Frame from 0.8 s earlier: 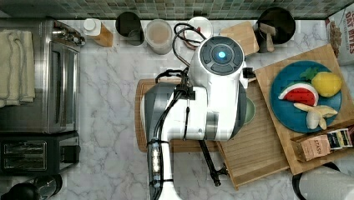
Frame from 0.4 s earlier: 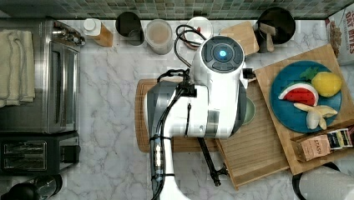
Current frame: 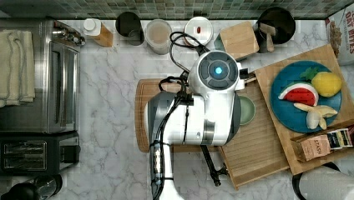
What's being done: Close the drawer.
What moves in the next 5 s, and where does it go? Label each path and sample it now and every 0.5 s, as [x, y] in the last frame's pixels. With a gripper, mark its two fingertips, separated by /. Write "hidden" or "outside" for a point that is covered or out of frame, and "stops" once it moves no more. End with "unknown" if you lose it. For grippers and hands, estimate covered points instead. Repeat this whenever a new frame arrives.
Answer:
wooden drawer with black handle: [247, 132] [247, 132] [247, 132] [247, 132] [247, 132] [247, 132] [247, 132] [249, 131] [253, 129] [264, 125] [280, 119]
small green bowl: [240, 110] [240, 110] [240, 110] [240, 110] [240, 110] [240, 110] [240, 110] [243, 109] [247, 108] [254, 105] hidden
gripper: [200, 92]/[196, 89] [187, 100]/[183, 98] [162, 113]/[157, 113] [161, 123]/[156, 124] [172, 131]/[168, 132] [179, 145]/[174, 146] [187, 149]/[182, 151] [200, 143]/[196, 145] [206, 141]/[202, 144] [216, 138]/[212, 140] [233, 131]/[230, 133]

